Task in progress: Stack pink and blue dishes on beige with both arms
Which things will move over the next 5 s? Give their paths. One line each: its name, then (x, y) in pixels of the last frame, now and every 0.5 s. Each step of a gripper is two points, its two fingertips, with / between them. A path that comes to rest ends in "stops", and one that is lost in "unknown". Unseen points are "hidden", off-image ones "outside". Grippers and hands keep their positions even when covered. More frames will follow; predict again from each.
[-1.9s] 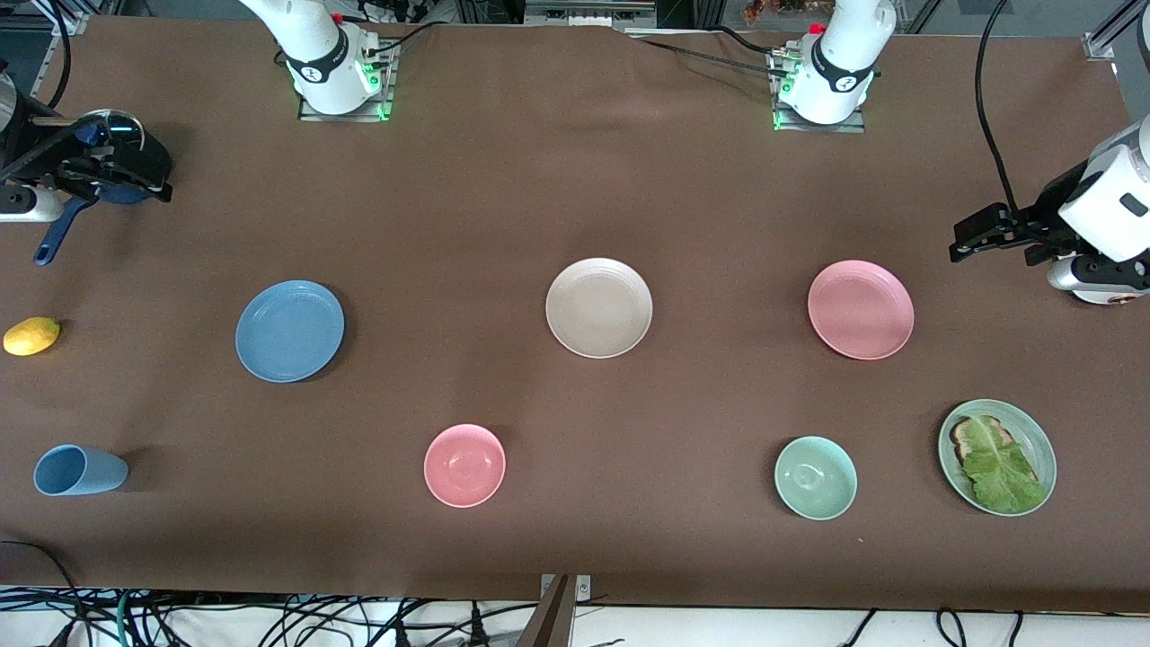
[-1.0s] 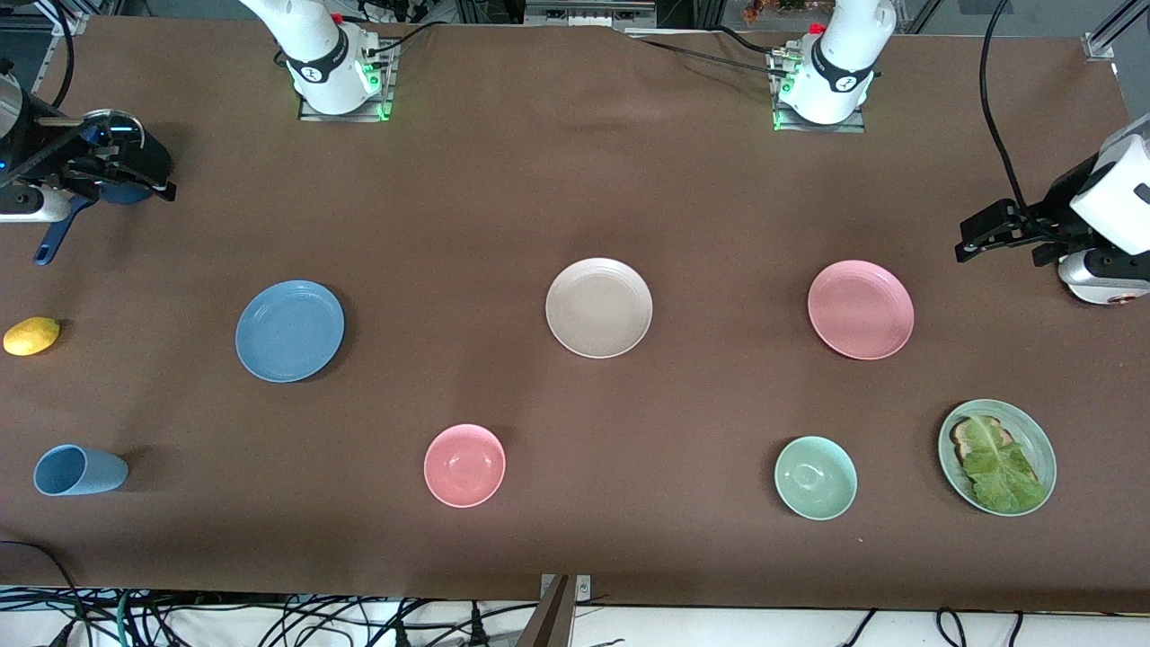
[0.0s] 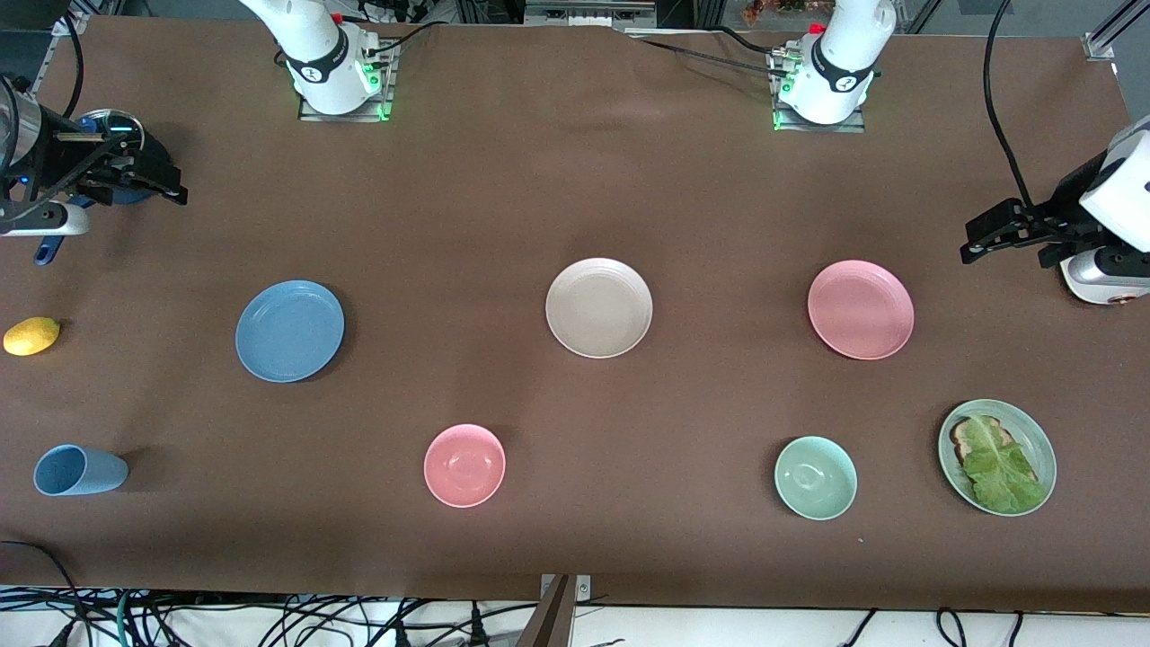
robot's left gripper: (965, 255)/(1037, 259) (964, 261)/(1035, 265) (968, 265)/(1039, 268) (968, 268)/(1040, 271) (967, 283)/(1038, 286) (971, 294)/(1036, 298) (964, 299)/(1023, 303) (944, 310)/(998, 314) (924, 315)/(974, 320) (900, 319)/(944, 323) (890, 319)/(931, 326)

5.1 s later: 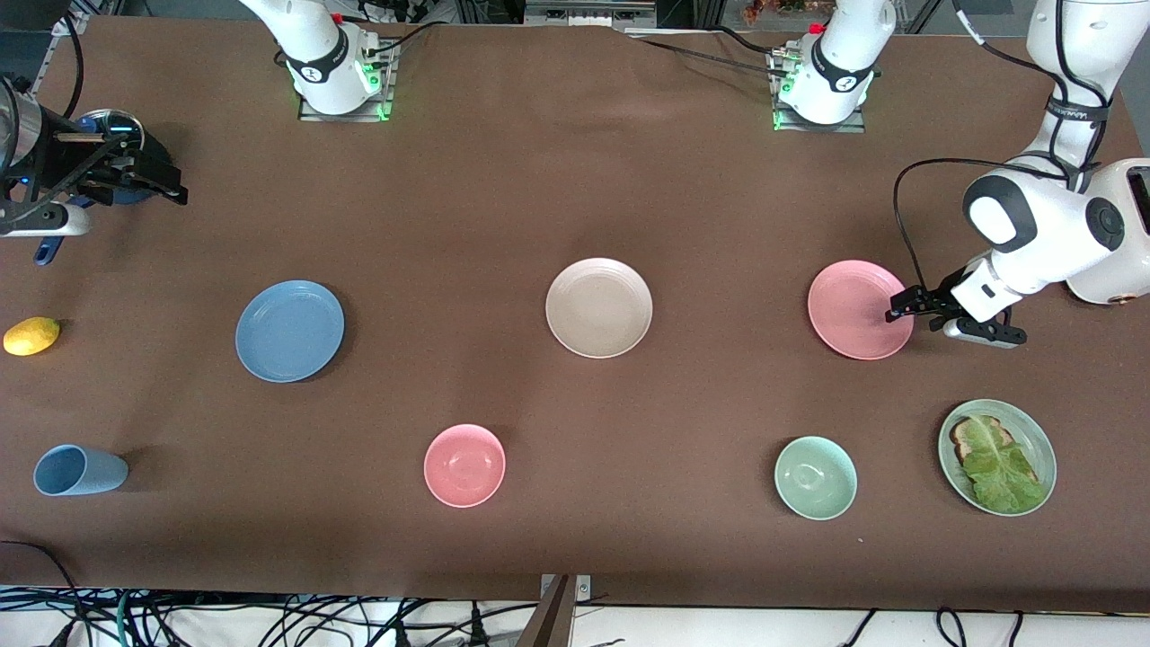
pink plate: (861, 309) (861, 309) (861, 309) (861, 309) (850, 308) (843, 310) (840, 318) (822, 329) (796, 333) (758, 329) (711, 323)
robot's left gripper: (889, 318)/(930, 326) (882, 317)/(921, 324) (880, 317)/(918, 325) (876, 313)/(911, 323) (882, 318)/(901, 324) (889, 321)/(891, 321) (891, 329)/(893, 329) (888, 340)/(890, 341) (863, 337)/(865, 337) (818, 328)/(821, 328) (767, 312)/(769, 312)

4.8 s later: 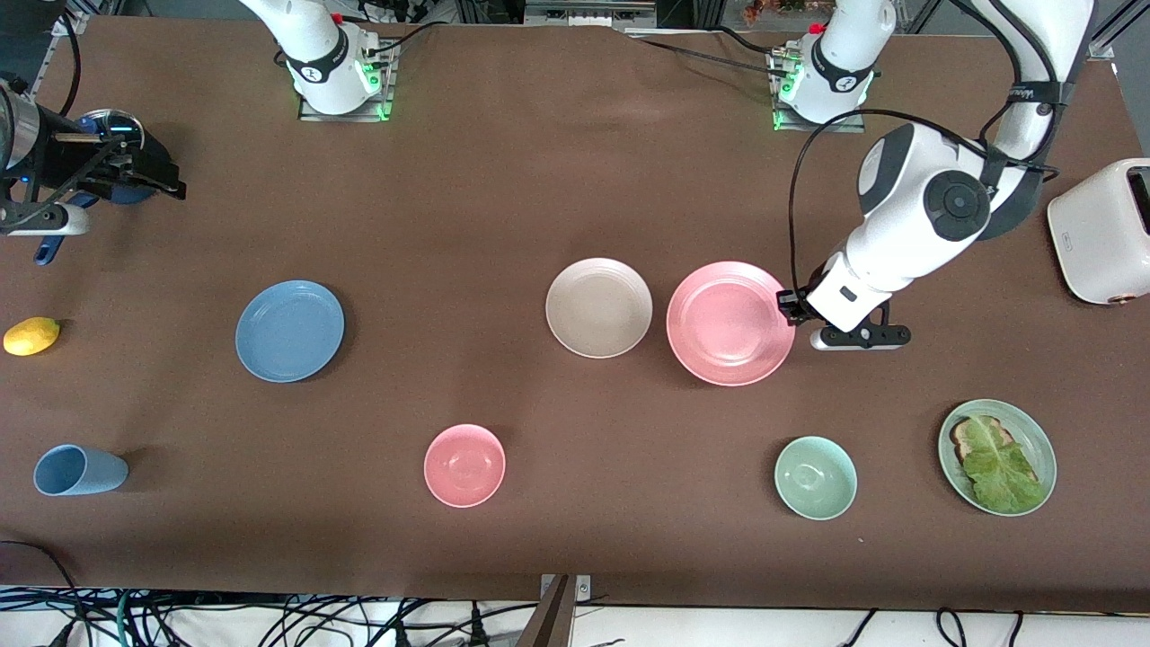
pink plate: (731, 323) (680, 322) (648, 322) (620, 315) (598, 309) stops
robot's left gripper: (788, 319)/(791, 319) (737, 312)/(739, 312) (703, 311)/(705, 311) (682, 312)/(684, 311) (649, 306)/(651, 306) (646, 308)/(649, 308) (645, 302)/(647, 302) (639, 302)/(656, 303) (647, 306)/(683, 306) (712, 324)/(751, 324) (808, 340)/(850, 344)

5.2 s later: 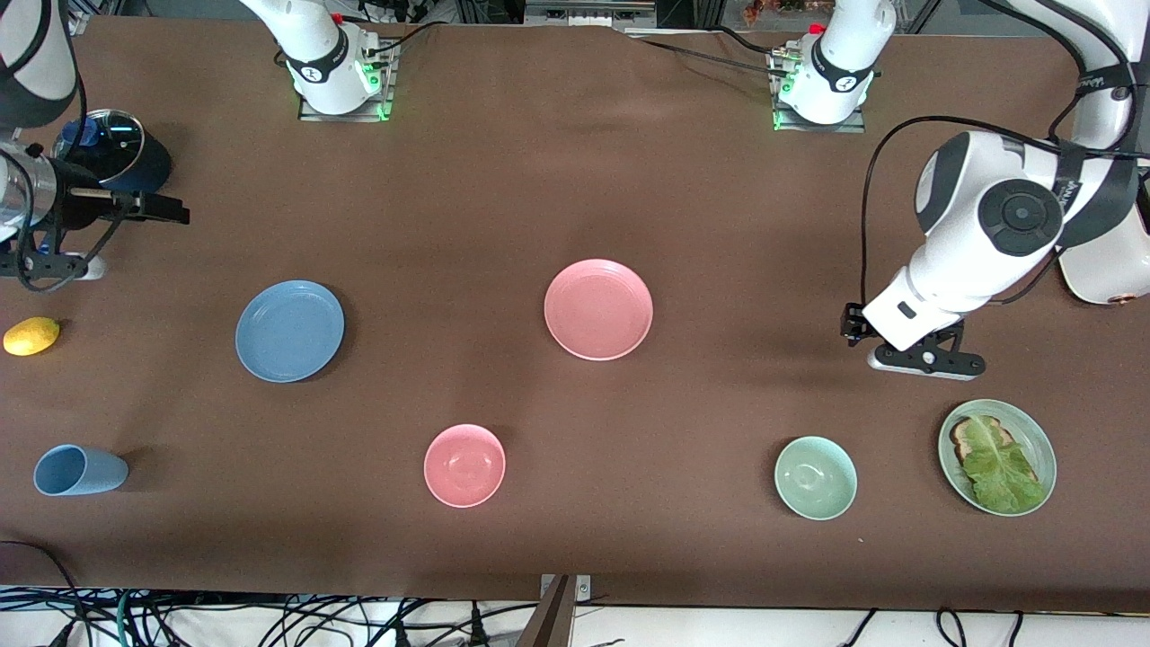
blue plate: (289, 331) (289, 331) (289, 335) (289, 339) (289, 343) (308, 336) (329, 329) (420, 326) (538, 324) (563, 304) (590, 302)
robot's left gripper: (850, 340)/(894, 345) (918, 332)/(965, 338) (955, 325)/(1006, 329) (981, 305)/(1036, 308) (987, 286)/(1064, 290) (990, 280)/(1069, 282) (967, 275)/(1039, 280) (968, 273)/(1040, 277) (964, 269)/(1036, 274) (954, 256)/(1026, 262) (950, 258)/(1022, 264)
robot's right gripper: (123, 214)/(185, 216) (157, 285)/(210, 283) (195, 324)/(238, 319) (225, 339)/(252, 337) (244, 341)/(248, 341) (243, 345)/(245, 345) (266, 331)/(268, 331) (350, 321)/(352, 321) (479, 315)/(482, 315) (507, 301)/(510, 301) (536, 299)/(538, 299)

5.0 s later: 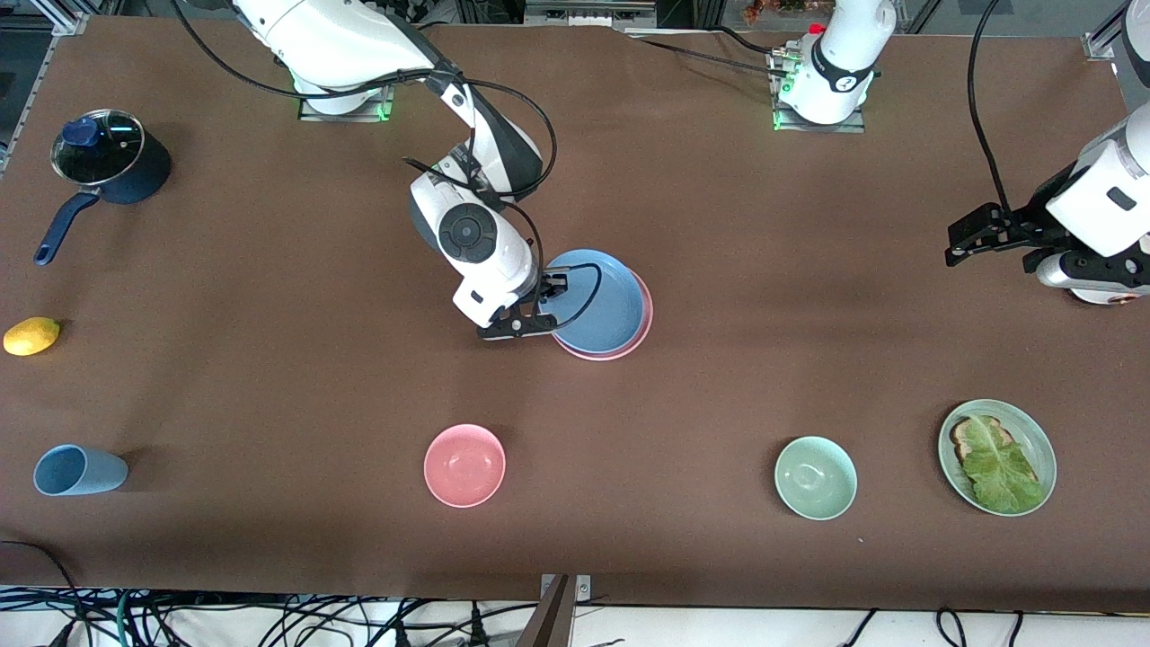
robot's right gripper: (537, 300)/(540, 299) (540, 300)/(543, 300) (548, 300)/(551, 299) (548, 302)/(551, 301) (531, 305)/(562, 301) (498, 311)/(547, 307) (402, 319)/(457, 324) (290, 301)/(352, 309) (122, 248)/(194, 250) (103, 211)/(174, 214) (104, 209)/(175, 213)

